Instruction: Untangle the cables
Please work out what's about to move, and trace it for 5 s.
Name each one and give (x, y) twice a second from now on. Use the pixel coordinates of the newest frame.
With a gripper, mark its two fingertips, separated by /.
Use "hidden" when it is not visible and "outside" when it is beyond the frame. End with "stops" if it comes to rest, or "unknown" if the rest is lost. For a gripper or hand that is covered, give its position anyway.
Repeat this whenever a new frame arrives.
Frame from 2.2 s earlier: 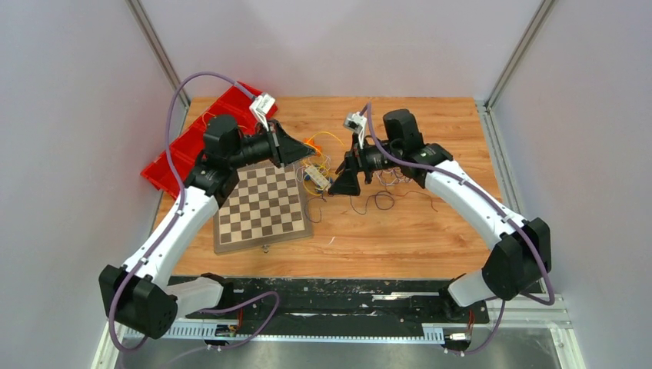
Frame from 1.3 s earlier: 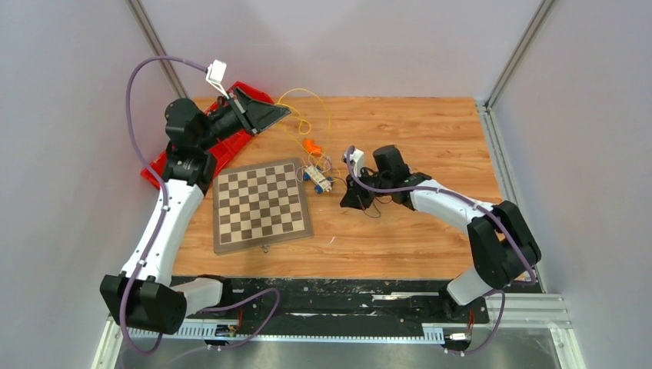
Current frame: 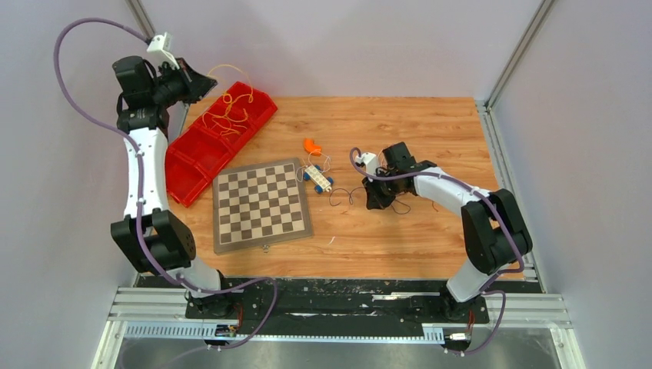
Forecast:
yellow cable: (231, 100) (225, 109) (222, 116) (218, 119) (223, 121) stops
purple cable: (369, 200) (368, 201) (368, 202) (368, 202) (368, 202) (368, 202) (370, 193) (358, 169) (339, 152) (330, 142) (314, 147)
robot's left gripper: (215, 81)/(215, 81) (208, 96)/(208, 96) (191, 98)/(191, 98) (174, 89)/(174, 89) (213, 117)/(213, 117) (217, 120)/(221, 123) (198, 89)/(224, 101) (274, 135)/(289, 157) (323, 149)/(333, 169) (340, 156)/(341, 157) (318, 150)/(318, 150)
robot's right gripper: (367, 208)/(368, 207) (364, 208)/(365, 207) (363, 207)/(364, 207) (362, 207)/(363, 207) (362, 209)/(363, 208) (361, 210)/(362, 209) (355, 200)/(356, 200) (339, 150)/(339, 150) (327, 136)/(327, 135) (327, 129)/(327, 128) (353, 146)/(353, 145)

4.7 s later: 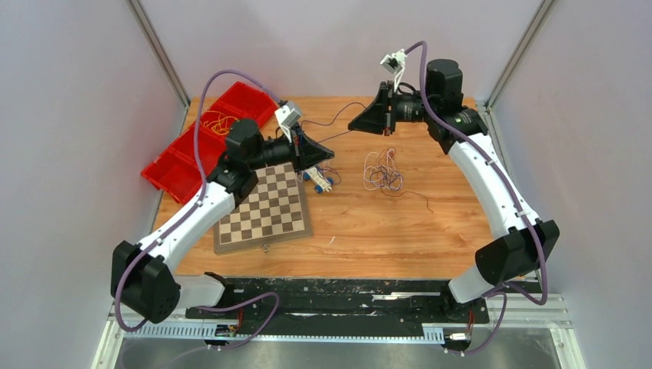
purple cable: (329, 137) (301, 156) (256, 138) (196, 133) (189, 137) (193, 152) (202, 155) stops
robot's left gripper: (333, 152)/(333, 152) (312, 140)/(312, 140) (257, 121)/(257, 121) (192, 119)/(192, 119) (187, 129)/(187, 129) (189, 141)/(189, 141) (180, 138)/(195, 139) (168, 137)/(190, 141) (149, 131)/(174, 144) (142, 103)/(153, 123) (170, 102)/(167, 125)
robot's right gripper: (348, 126)/(349, 125) (351, 168)/(353, 167) (351, 181)/(355, 177) (352, 186)/(357, 181) (351, 191)/(356, 189) stops

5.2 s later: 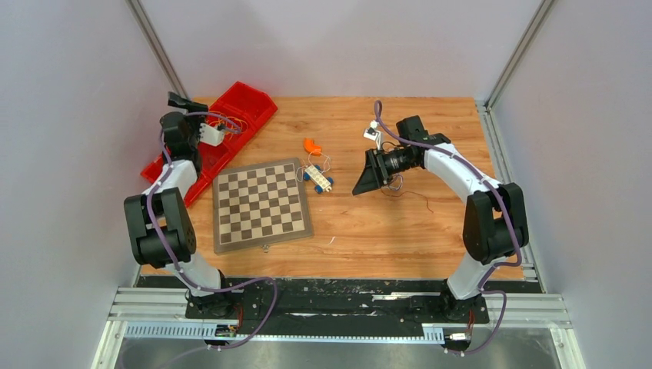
long white cable: (382, 171) (382, 171) (382, 171) (382, 171) (381, 172) (377, 173) (366, 178) (365, 197) (369, 201) stops
dark blue cable: (385, 178) (385, 178) (385, 178) (385, 178) (385, 178) (383, 176) (376, 165) (383, 190) (392, 198) (395, 199) (396, 202)
thin red cable: (398, 181) (398, 181) (398, 181) (398, 181) (398, 181) (391, 182) (355, 187) (354, 197) stops
robot's left gripper: (172, 95)/(169, 119) (157, 86)/(178, 110) (179, 140)/(199, 148) (214, 128)/(238, 138) (268, 164)/(287, 178) (268, 159)/(287, 174) (296, 147)/(308, 167) (335, 180)/(344, 190) (343, 192)/(350, 204) (354, 204)/(358, 216) (356, 215)/(356, 216)
robot's right gripper: (353, 192)/(358, 190) (354, 191)/(359, 189) (357, 191)/(362, 189) (371, 184)/(380, 178) (383, 172)/(396, 168) (382, 169)/(382, 169) (373, 155)/(373, 154) (381, 187)/(382, 187) (390, 193)/(390, 193) (393, 195)/(394, 194) (397, 196)/(397, 195)

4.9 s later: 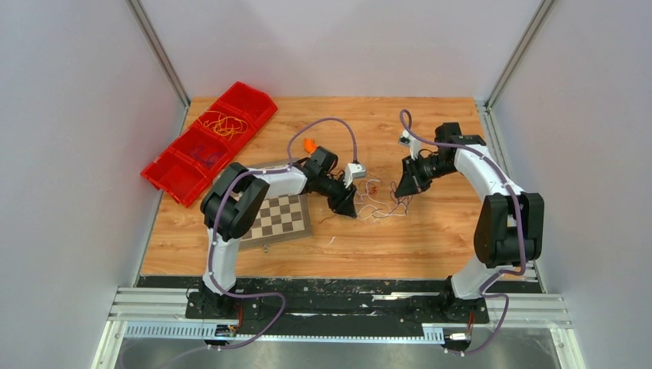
long white cable: (374, 203) (368, 203) (362, 203) (357, 207) (350, 212) (354, 210) (355, 210) (349, 204) (327, 168) (279, 109) (294, 113)
dark blue cable: (396, 201) (391, 210) (387, 219) (383, 222) (379, 223) (379, 223) (379, 223) (380, 224) stops
thin red cable: (357, 198) (354, 198) (352, 199) (352, 199) (352, 199) (352, 199) (352, 199) (350, 199) (330, 198) (284, 197) (316, 202)
robot's left gripper: (355, 212)/(357, 217) (357, 191)/(357, 191) (356, 187)/(356, 187) (358, 192)/(358, 192) (355, 191)/(355, 191) (325, 198)/(333, 219) (322, 210)/(340, 220) (334, 213)/(334, 213) (306, 128)/(306, 128) (278, 89)/(278, 89) (289, 77)/(289, 77)
robot's right gripper: (396, 195)/(396, 195) (406, 199)/(407, 198) (388, 181)/(399, 173) (362, 183)/(364, 169) (361, 196)/(360, 183) (375, 199)/(381, 192) (380, 208)/(390, 203) (373, 223)/(382, 218) (378, 228)/(381, 226) (376, 218)/(387, 210) (353, 167)/(364, 151)

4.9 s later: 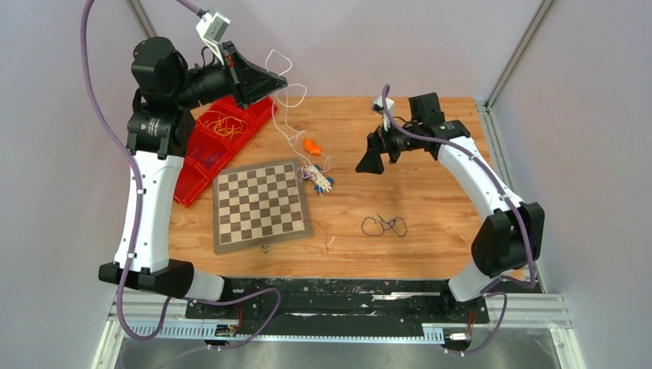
long white cable: (290, 112) (313, 107) (296, 76) (245, 89) (202, 112) (169, 127) (156, 121) (140, 136) (159, 160) (174, 173) (168, 171)
thin red cable: (314, 199) (329, 219) (328, 220) (339, 215) stops
robot's left gripper: (287, 80)/(287, 80) (314, 77)/(314, 77) (282, 34)/(282, 34) (201, 38)/(201, 38) (155, 72)/(155, 72) (134, 75)/(134, 75) (113, 72)/(113, 72) (93, 75)/(93, 75) (127, 116)/(127, 116) (154, 144)/(154, 144) (134, 127)/(134, 127)
robot's right gripper: (356, 170)/(368, 154) (306, 187)/(312, 168) (332, 189)/(334, 186) (360, 191)/(369, 184) (374, 181)/(391, 169) (375, 183)/(392, 171) (374, 186)/(391, 174) (374, 189)/(390, 178) (374, 191)/(390, 181) stops

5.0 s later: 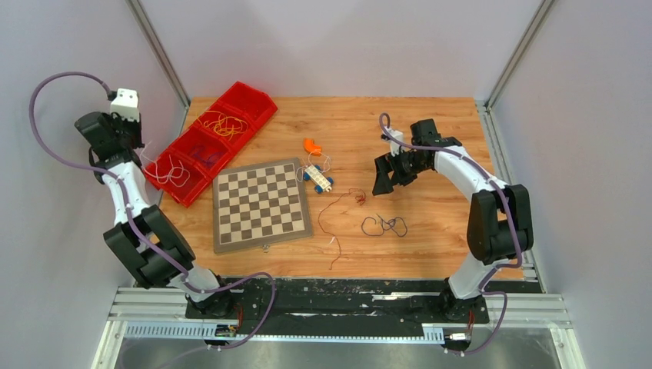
long white cable: (167, 170) (176, 177) (177, 180) (172, 179) (177, 181) (177, 181) (177, 181) (177, 181) hidden (172, 172) (172, 172)
short white cable: (314, 167) (314, 167) (314, 167) (314, 167) (314, 167) (314, 167) (315, 166) (315, 168) (313, 184) (307, 204) (306, 205)
robot's left gripper: (134, 126)/(134, 126) (161, 152)/(161, 152) (167, 167)/(168, 167) (142, 149)/(168, 151) (179, 126)/(208, 134) (218, 143)/(243, 150) (220, 154)/(245, 158) (224, 149)/(248, 153) (247, 133)/(266, 152) (292, 166)/(298, 178) (294, 179)/(294, 179)
robot's right gripper: (374, 193)/(390, 184) (374, 195)/(390, 187) (375, 197)/(391, 189) (374, 195)/(390, 187) (364, 163)/(380, 153) (327, 167)/(344, 160) (322, 162)/(331, 159) (324, 144)/(324, 144) (316, 138)/(316, 137) (298, 181)/(298, 180) (301, 190)/(299, 181)

